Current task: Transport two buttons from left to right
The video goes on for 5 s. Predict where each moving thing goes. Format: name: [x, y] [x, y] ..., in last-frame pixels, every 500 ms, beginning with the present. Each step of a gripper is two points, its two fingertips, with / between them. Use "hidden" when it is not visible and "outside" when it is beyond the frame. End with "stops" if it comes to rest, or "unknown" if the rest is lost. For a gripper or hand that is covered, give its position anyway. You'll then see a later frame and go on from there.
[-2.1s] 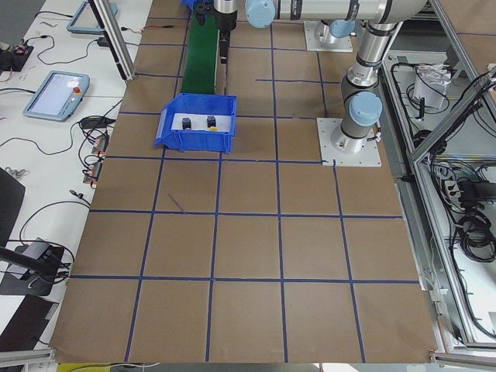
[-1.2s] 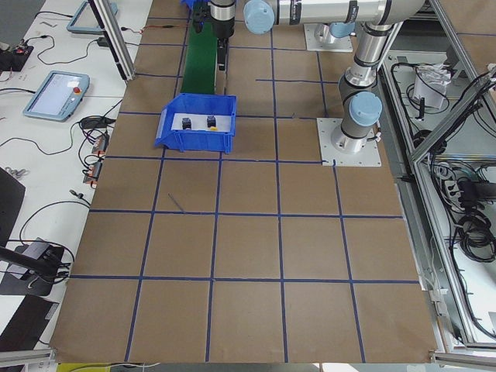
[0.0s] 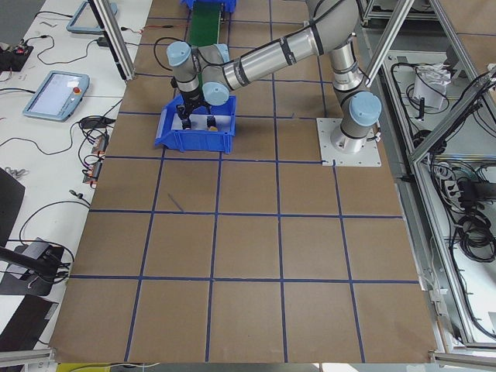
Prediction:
yellow push button: [212, 123] [212, 123] [212, 123] [208, 117] [201, 105] [195, 93] [195, 77] [197, 77] [199, 79] stops
robot's left gripper: [191, 122]/[209, 113] [195, 131]/[212, 121] [202, 130]/[219, 119] [207, 130]/[219, 122] [198, 119]/[206, 113] [192, 99]/[197, 92] [193, 80]/[194, 73] [199, 80]/[198, 74] [200, 83]/[199, 77] [197, 80]/[197, 67] [192, 87]/[196, 73]

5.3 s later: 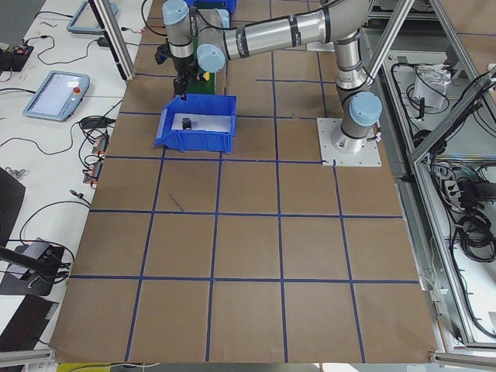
yellow push button: [201, 76] hidden hidden hidden hidden hidden hidden hidden hidden hidden [202, 60]
red push button: [187, 125] [187, 125] [187, 125] [186, 121] [185, 117] [187, 108] [192, 94] [196, 81] stops
robot's left gripper: [185, 99]/[195, 85] [180, 116]/[197, 105] [175, 125]/[195, 119] [179, 130]/[194, 126] [181, 125]/[190, 121] [184, 99]/[190, 93] [194, 79]/[196, 73] [195, 88]/[196, 81] [198, 92]/[199, 85] [199, 80]/[202, 66] [225, 65]/[227, 50]
robot's right gripper: outside outside [230, 3]/outside stops

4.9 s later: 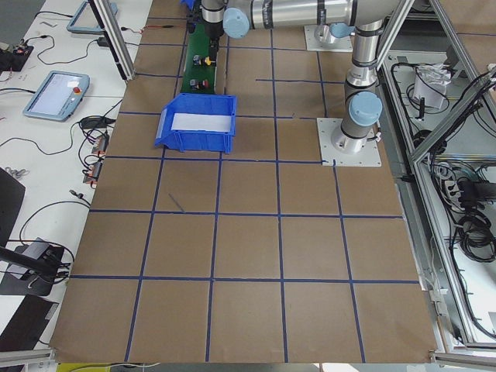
yellow push button: [201, 60] [202, 58] [202, 57] [202, 55] [202, 54] [203, 52] [203, 51] [203, 49] [203, 48] stops
red push button: [199, 84] [200, 82] [200, 80] [200, 78] [200, 77] [200, 75] [201, 73] [201, 72] [201, 71] stops
robot's left gripper: [215, 66]/[217, 51] [238, 63]/[238, 48] [228, 62]/[228, 47] [222, 62]/[222, 46] [224, 61]/[224, 45] [223, 66]/[222, 50] [222, 68]/[222, 52] [219, 64]/[219, 48] [212, 67]/[212, 51] [210, 68]/[210, 52] [220, 59]/[220, 43]

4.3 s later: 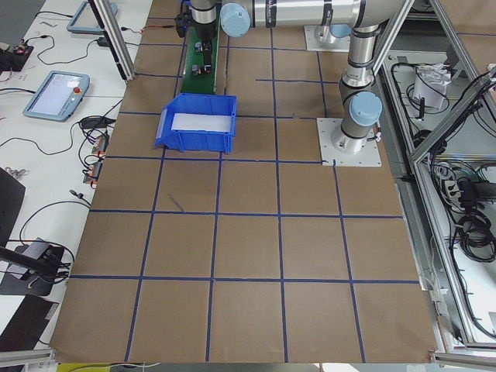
yellow push button: [203, 46] [203, 45] [204, 44] [204, 42] [204, 41] [204, 39] [204, 38] [204, 36] [204, 33] [203, 31] hidden
red push button: [201, 70] [201, 68] [201, 66] [201, 64] [201, 62] [201, 60] [202, 59] [202, 57] [202, 55] stops
robot's left gripper: [209, 70]/[209, 54] [215, 61]/[216, 45] [224, 56]/[224, 40] [227, 56]/[227, 40] [227, 56]/[227, 40] [228, 56]/[229, 41] [228, 56]/[229, 41] [229, 56]/[230, 40] [229, 55]/[230, 39] [227, 57]/[228, 41] [225, 60]/[225, 44]
robot's right gripper: [232, 5]/outside [232, 5]/outside [231, 5]/outside [224, 7]/outside [201, 20]/[202, 10] [200, 36]/[202, 26] [200, 40]/[202, 30] [200, 41]/[201, 31] [200, 40]/[201, 34] [195, 28]/[195, 23] outside

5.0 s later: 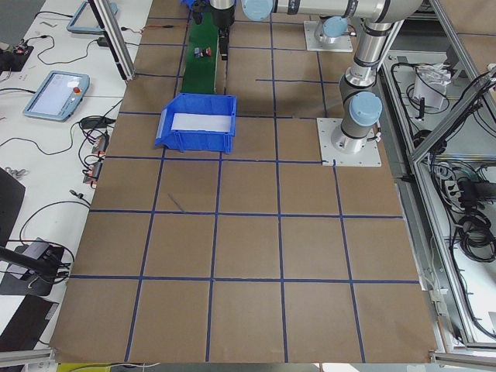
red push button: [202, 52] [203, 50] [203, 49] [203, 47] [204, 45] [204, 44] [204, 42] [204, 40] [204, 39] [204, 37] hidden
robot's right gripper: outside outside outside outside outside outside outside [195, 0]/outside [194, 25]/[191, 16] [198, 37]/[196, 28] [199, 40]/[200, 31]

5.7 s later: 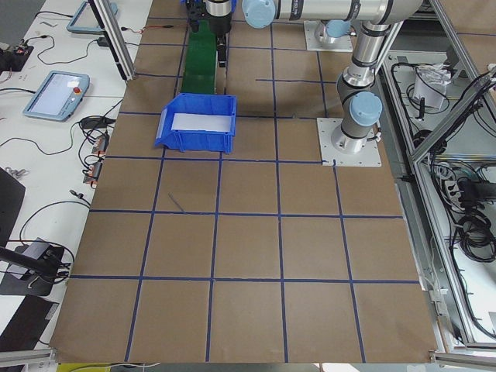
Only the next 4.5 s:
robot's right gripper: [193, 18]/[194, 13] outside outside outside outside outside outside outside outside outside

